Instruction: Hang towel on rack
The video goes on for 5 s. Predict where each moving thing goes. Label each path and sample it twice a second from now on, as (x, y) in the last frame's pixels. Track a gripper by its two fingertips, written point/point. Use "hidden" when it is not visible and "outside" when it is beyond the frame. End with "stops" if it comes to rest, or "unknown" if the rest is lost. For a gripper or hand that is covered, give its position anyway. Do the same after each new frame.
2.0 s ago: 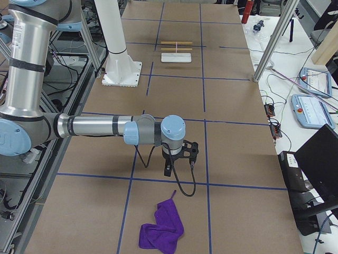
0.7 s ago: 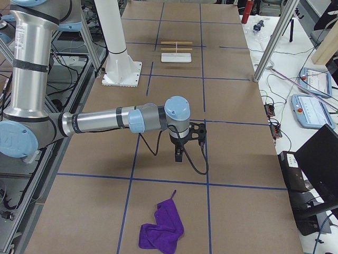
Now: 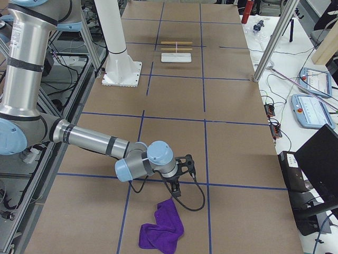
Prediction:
purple towel: (163, 229) (163, 229) (163, 229) (163, 229) (174, 202) (185, 172) (194, 142) (198, 113) (197, 92) (193, 78) (186, 67)
robot's left gripper: outside outside outside outside outside outside outside (201, 4)/(196, 7) (200, 21)/(198, 22) (198, 34)/(198, 35) (193, 41)/(195, 43)
robot's right gripper: (175, 174)/(179, 192) (169, 195)/(175, 213) (161, 199)/(167, 216) (160, 206)/(163, 214) (170, 196)/(170, 196) (192, 164)/(192, 164) (202, 117)/(202, 117) (201, 90)/(201, 91) (201, 70)/(202, 70) (193, 57)/(194, 57) (186, 48)/(187, 48)

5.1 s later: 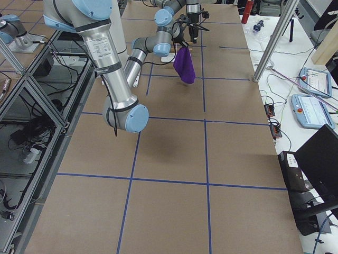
purple towel: (184, 65) (183, 64) (181, 63) (180, 63) (181, 64) (183, 65) (181, 59) (180, 53) (179, 47) stops
robot's left gripper: (192, 43)/(194, 45) (187, 53)/(190, 55) (183, 57)/(185, 59) (183, 59)/(183, 59) (183, 59)/(183, 59) (184, 57)/(184, 57) (184, 47)/(184, 47) (181, 40)/(180, 41) (182, 39)/(182, 39) (183, 38)/(183, 38) (185, 36)/(183, 39)
robot's right gripper: (185, 47)/(186, 47) (182, 43)/(182, 43) (181, 42)/(181, 42) (181, 42)/(181, 42) (180, 43)/(180, 43) (177, 47)/(184, 54) (186, 63)/(194, 72) (195, 86)/(204, 95) (200, 111)/(212, 121) (200, 121)/(213, 131) (197, 133)/(208, 146)

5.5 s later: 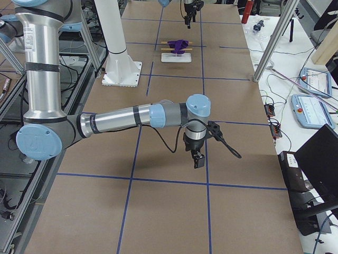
robot's left gripper: (194, 24)/(189, 29) (197, 7)/(194, 11) outside outside outside outside stops
robot's right gripper: (188, 152)/(196, 168) (179, 170)/(184, 189) (175, 174)/(178, 194) (177, 173)/(178, 193) stops

